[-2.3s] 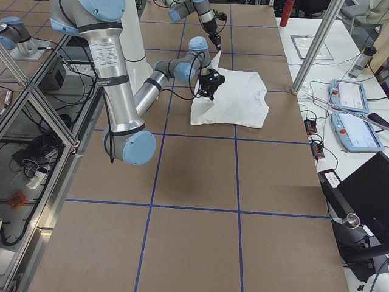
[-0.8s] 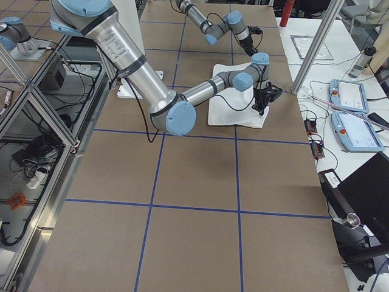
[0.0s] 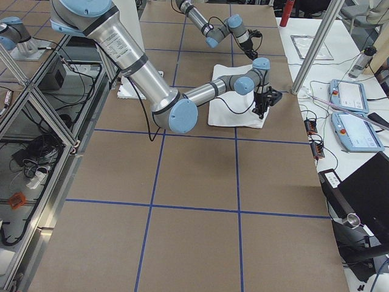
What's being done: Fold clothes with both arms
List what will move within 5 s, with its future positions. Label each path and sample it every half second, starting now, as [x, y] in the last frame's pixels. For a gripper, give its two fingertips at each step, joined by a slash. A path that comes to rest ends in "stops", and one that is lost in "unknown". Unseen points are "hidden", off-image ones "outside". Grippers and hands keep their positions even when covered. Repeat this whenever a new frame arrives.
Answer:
white T-shirt: [239, 97] [239, 98] [239, 98] [239, 98] [239, 98] [238, 98] [237, 98] [236, 98] [223, 100] [202, 104] [191, 106]
robot's left gripper: [256, 64]/[256, 64] [255, 63]/[256, 64] [254, 60]/[257, 61] [254, 59]/[256, 60] [253, 59]/[256, 60] [253, 58]/[255, 60] [253, 58]/[255, 59] [253, 58]/[255, 59] [253, 56]/[255, 57] [246, 53]/[248, 54] [223, 59]/[226, 59]
robot's right gripper: [261, 118]/[261, 119] [262, 120]/[259, 122] [254, 109]/[244, 118] [231, 111]/[219, 119] [223, 118]/[212, 125] [220, 119]/[211, 125] [216, 122]/[213, 124] [213, 121]/[213, 121] [195, 112]/[195, 112] [160, 100]/[160, 100] [148, 99]/[145, 100]

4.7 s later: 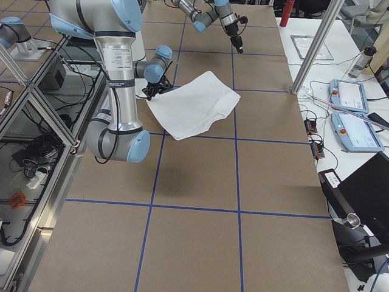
white T-shirt: [194, 105] [188, 106] [188, 106] [188, 106] [190, 105] [205, 98] [220, 91] [225, 89] stops
robot's left gripper: [239, 53]/[241, 54] [216, 61]/[219, 63] [199, 70]/[203, 73] [197, 74]/[201, 77] [200, 75]/[203, 77] [220, 70]/[220, 70] [250, 68]/[250, 68] [261, 66]/[261, 66] [254, 62]/[259, 63] stops
robot's right gripper: [149, 100]/[149, 100] [159, 98]/[154, 100] [203, 88]/[191, 95] [219, 92]/[208, 100] [219, 92]/[208, 100] [218, 91]/[206, 99] [217, 90]/[206, 98] [214, 88]/[203, 97] [201, 90]/[192, 98] [196, 96]/[186, 103] [195, 100]/[187, 106]

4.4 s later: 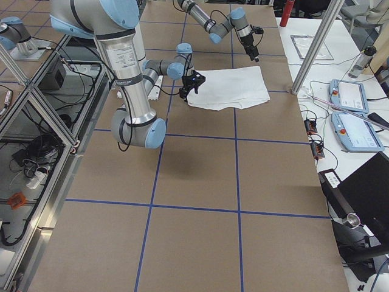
white T-shirt: [227, 89] [227, 89] [227, 89] [225, 89] [222, 91] [219, 92] [217, 92] [217, 92] [215, 92] [214, 92] [204, 91]
robot's left gripper: [253, 61]/[257, 62] [252, 61]/[257, 62] [252, 61]/[257, 62] [253, 61]/[257, 62] [245, 59]/[250, 60] [213, 61]/[218, 61] [184, 68]/[190, 69] [177, 71]/[182, 74] [176, 73]/[179, 75] [177, 73]/[177, 74] [174, 62]/[174, 62]
robot's right gripper: [196, 94]/[187, 102] [195, 99]/[187, 106] [192, 103]/[188, 106] [190, 104]/[190, 104] [189, 101]/[188, 101] [182, 98]/[181, 99] [178, 98]/[178, 99] [178, 98]/[177, 98] [178, 97]/[177, 98] [176, 96]/[176, 97] [167, 89]/[167, 90]

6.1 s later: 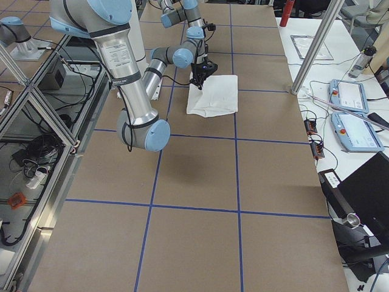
white T-shirt: [210, 95] [214, 94] [219, 94] stops
robot's left gripper: [206, 61]/[206, 61] [224, 68]/[224, 68] [231, 67]/[231, 67] [236, 60]/[240, 62] [236, 48]/[238, 52] [234, 21]/[231, 26] [229, 5]/[225, 9] outside/[220, 3] outside outside outside
robot's right gripper: [200, 89]/[200, 90] [218, 96]/[218, 96] [230, 98]/[229, 99] [245, 99]/[240, 108] [253, 114]/[248, 125] [257, 142]/[255, 158] [246, 168]/[248, 187] [239, 175]/[240, 195] [229, 171]/[231, 191] [223, 166]/[224, 186] [218, 169]/[219, 188]

